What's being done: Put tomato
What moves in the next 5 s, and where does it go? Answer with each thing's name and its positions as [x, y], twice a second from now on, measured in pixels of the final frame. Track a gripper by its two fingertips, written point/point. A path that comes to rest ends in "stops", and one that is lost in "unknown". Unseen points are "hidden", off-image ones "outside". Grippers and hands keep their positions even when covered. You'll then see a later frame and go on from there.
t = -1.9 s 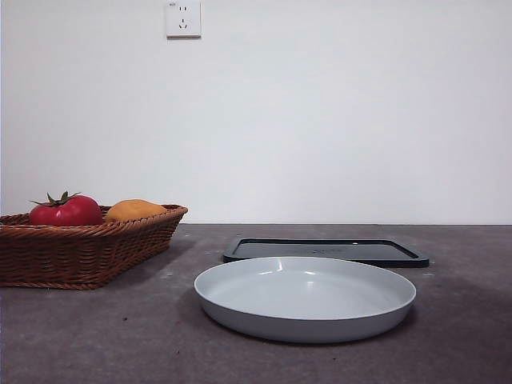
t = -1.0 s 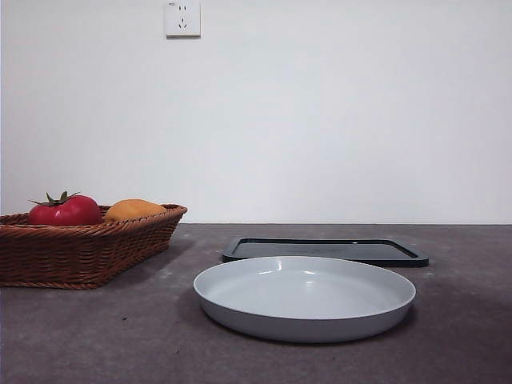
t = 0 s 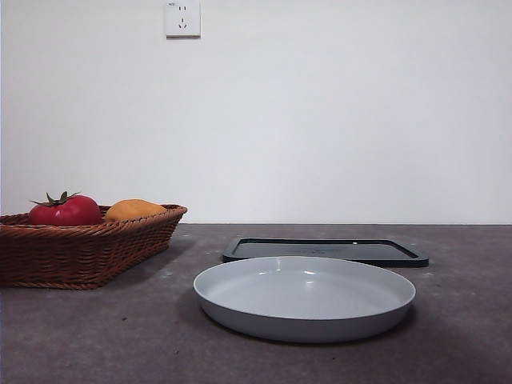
red tomato: [66, 222] [66, 222] [66, 222] [66, 222] [66, 222] [66, 222] [66, 222] [65, 220] [70, 190] [130, 131] [258, 182]
left gripper: outside outside [53, 13]/[58, 7] [59, 54]/[80, 43] [24, 97]/[82, 87] [27, 154]/[103, 149] [43, 193]/[110, 192] [39, 222]/[106, 226] [51, 191]/[109, 198] [113, 135]/[173, 142] [239, 184]/[310, 196]
right gripper: outside outside [474, 31]/[481, 38] [454, 40]/[472, 55] [435, 27]/[487, 67] [424, 19]/[495, 73] [421, 14]/[491, 73] [423, 16]/[494, 75] [423, 16]/[494, 75] [427, 20]/[498, 76] [441, 34]/[510, 76]

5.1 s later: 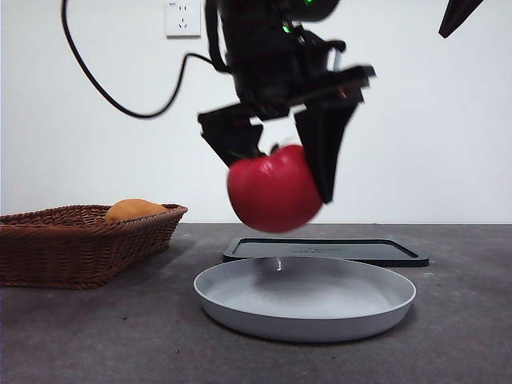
red tomato: [274, 189] [290, 262] [293, 264] [293, 264] [293, 264] [293, 264] [293, 264] [293, 264] [293, 264] [299, 259] [308, 175]
left gripper: [254, 190]/[327, 202] [264, 258]/[342, 280] [260, 250]/[351, 268] [250, 149]/[336, 134] outside outside outside outside outside outside outside
right gripper: [442, 36]/[510, 76] [446, 39]/[510, 78] [446, 39]/[510, 78] [446, 39]/[510, 78] [449, 43]/[510, 82] [427, 71]/[488, 107] [318, 148]/[397, 172] [243, 209]/[324, 212] [244, 270]/[328, 258] [264, 270]/[330, 254] [279, 178]/[337, 173]

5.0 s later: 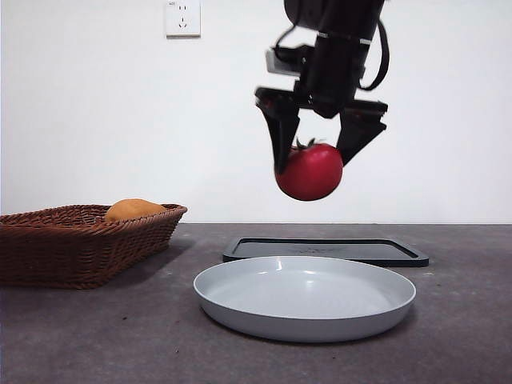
red tomato: [309, 172] [316, 223] [318, 229] stops
right gripper: [279, 174]/[338, 170] [290, 224]/[341, 222] [290, 222]/[348, 224] [360, 109]/[425, 104] [451, 29]/[474, 31] outside outside outside outside outside outside

